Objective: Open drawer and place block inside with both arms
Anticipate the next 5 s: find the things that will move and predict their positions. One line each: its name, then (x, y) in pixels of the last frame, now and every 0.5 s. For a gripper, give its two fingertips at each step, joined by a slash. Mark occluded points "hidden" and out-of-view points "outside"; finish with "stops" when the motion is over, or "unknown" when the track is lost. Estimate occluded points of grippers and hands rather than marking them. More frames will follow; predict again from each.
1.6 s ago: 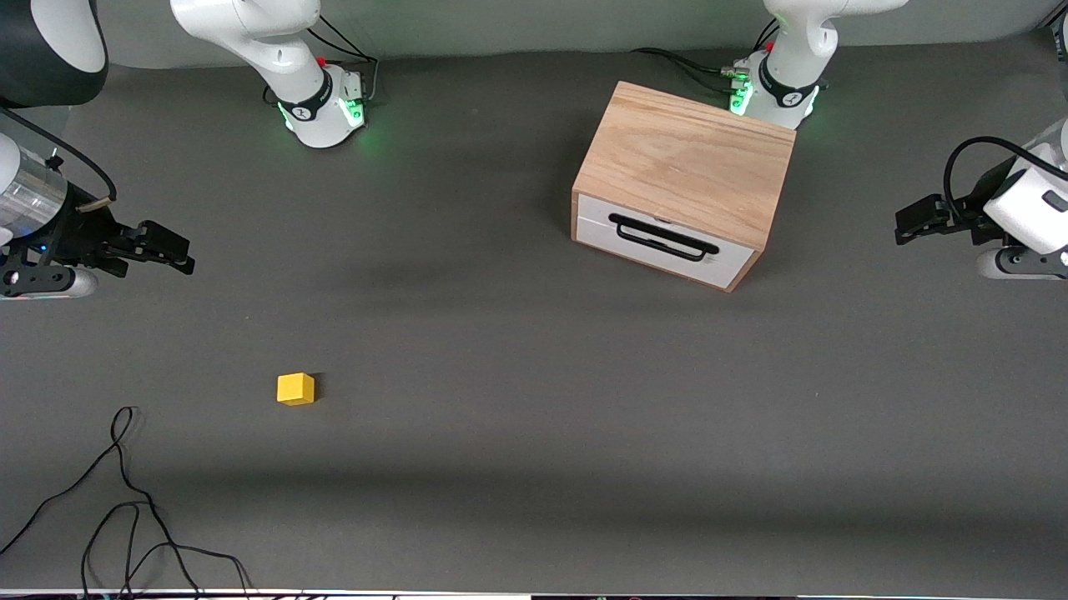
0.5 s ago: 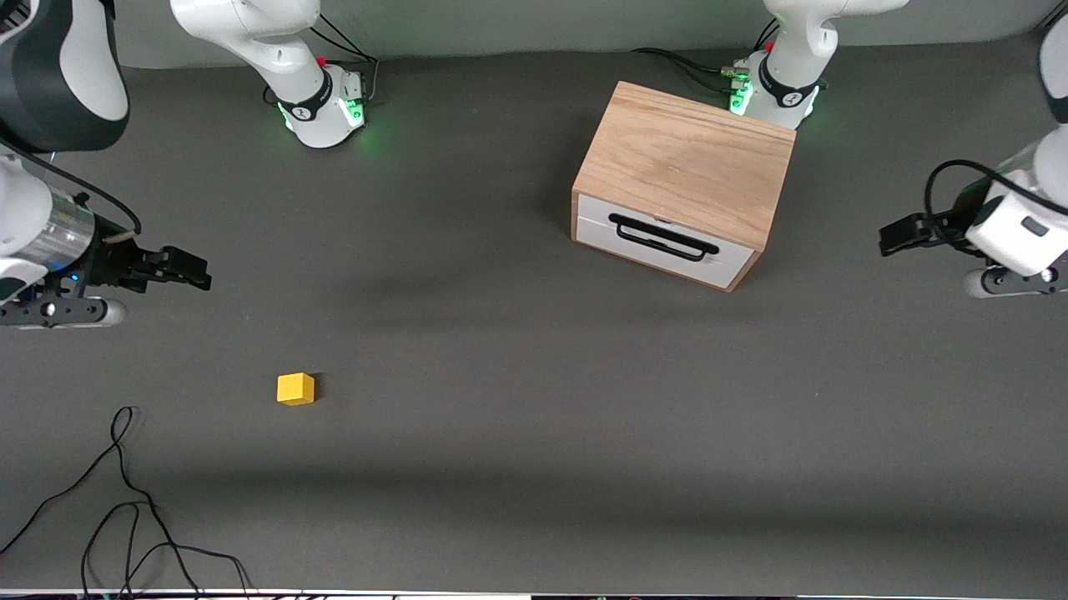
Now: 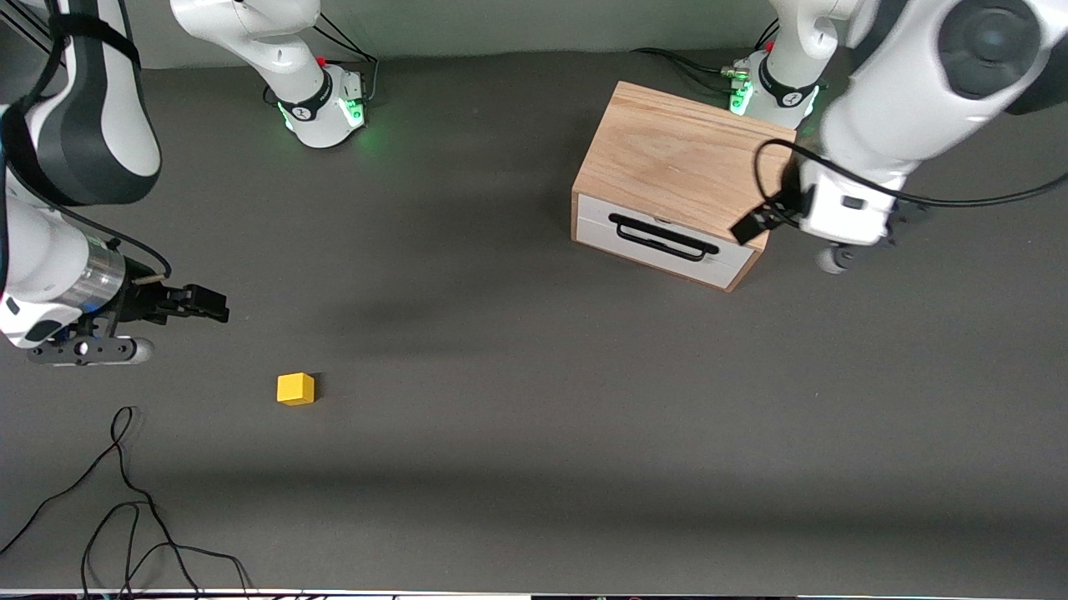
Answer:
white-fronted wooden drawer: (679, 190) (679, 190) (679, 190) (679, 190) (679, 190) (679, 190) (679, 191) (677, 194) (676, 196) (676, 197) (664, 228)
robot's left gripper: (742, 238)/(794, 205) (639, 237)/(674, 190) (649, 262)/(674, 214) (652, 291)/(673, 245) (650, 285)/(667, 240) (648, 285)/(664, 242) (645, 294)/(662, 250) (642, 303)/(658, 258) (642, 303)/(658, 258) (641, 303)/(658, 259) (628, 343)/(644, 298)
robot's right gripper: (168, 318)/(224, 316) (180, 337)/(235, 336) (193, 354)/(247, 352) (203, 366)/(256, 364) (237, 392)/(286, 389) (245, 394)/(293, 390) (248, 393)/(294, 389) (253, 392)/(299, 388) (259, 390)/(303, 386) (271, 391)/(312, 388) (280, 393)/(306, 390)

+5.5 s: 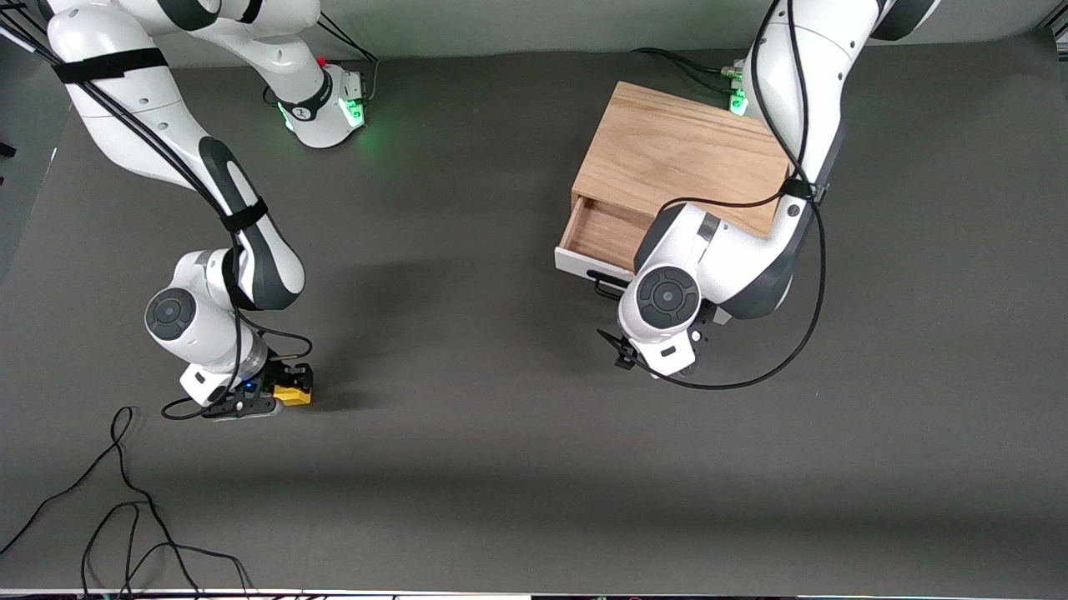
yellow block: (292, 388) (274, 395) (257, 382) (325, 337) (476, 272) (580, 238) (605, 244) (605, 254) stops
white-fronted wooden drawer: (661, 235) (658, 250) (654, 264) (652, 273) stops
robot's left gripper: (625, 351)/(641, 306) (618, 366)/(634, 320) (620, 382)/(635, 336) (635, 386)/(655, 335) (815, 312)/(870, 272) (937, 260)/(1010, 251) (921, 241)/(995, 239) (915, 244)/(987, 243) (909, 254)/(979, 252) (911, 252)/(983, 252) (919, 252)/(992, 251)
robot's right gripper: (280, 392)/(305, 390) (261, 399)/(288, 396) (229, 389)/(261, 386) (302, 341)/(336, 342) (464, 267)/(499, 271) (578, 233)/(611, 233) (591, 242)/(620, 243) (591, 251)/(620, 253) (590, 257)/(620, 259) (585, 255)/(634, 258) (526, 250)/(583, 262)

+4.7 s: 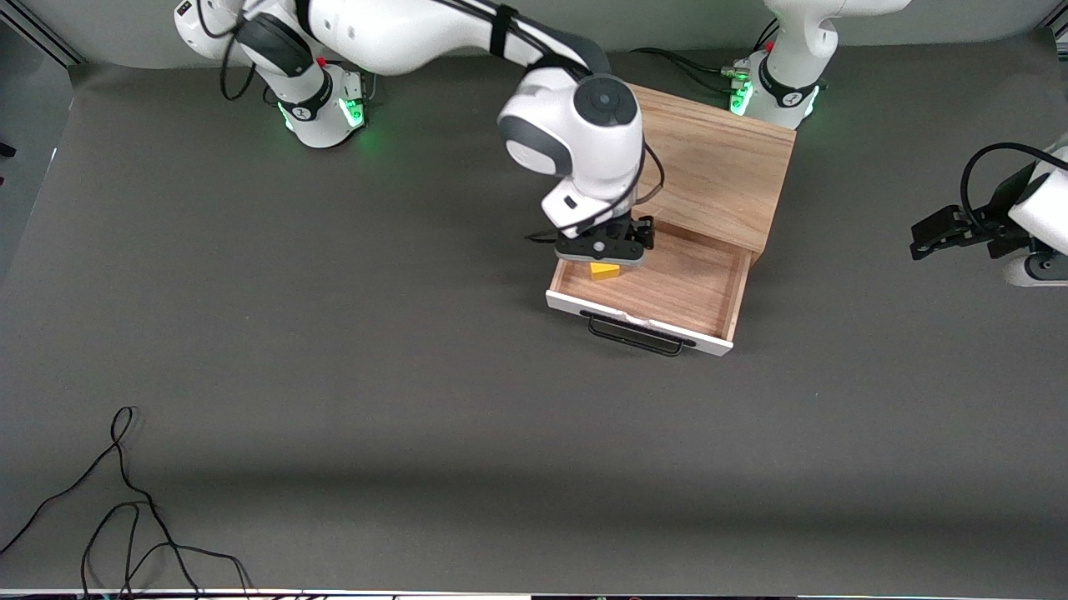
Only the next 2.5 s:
robot's right gripper: (580, 250)/(630, 255) (472, 256)/(532, 269) (305, 291)/(368, 297) (142, 303)/(200, 316) (115, 295)/(173, 306) (137, 284)/(195, 291)

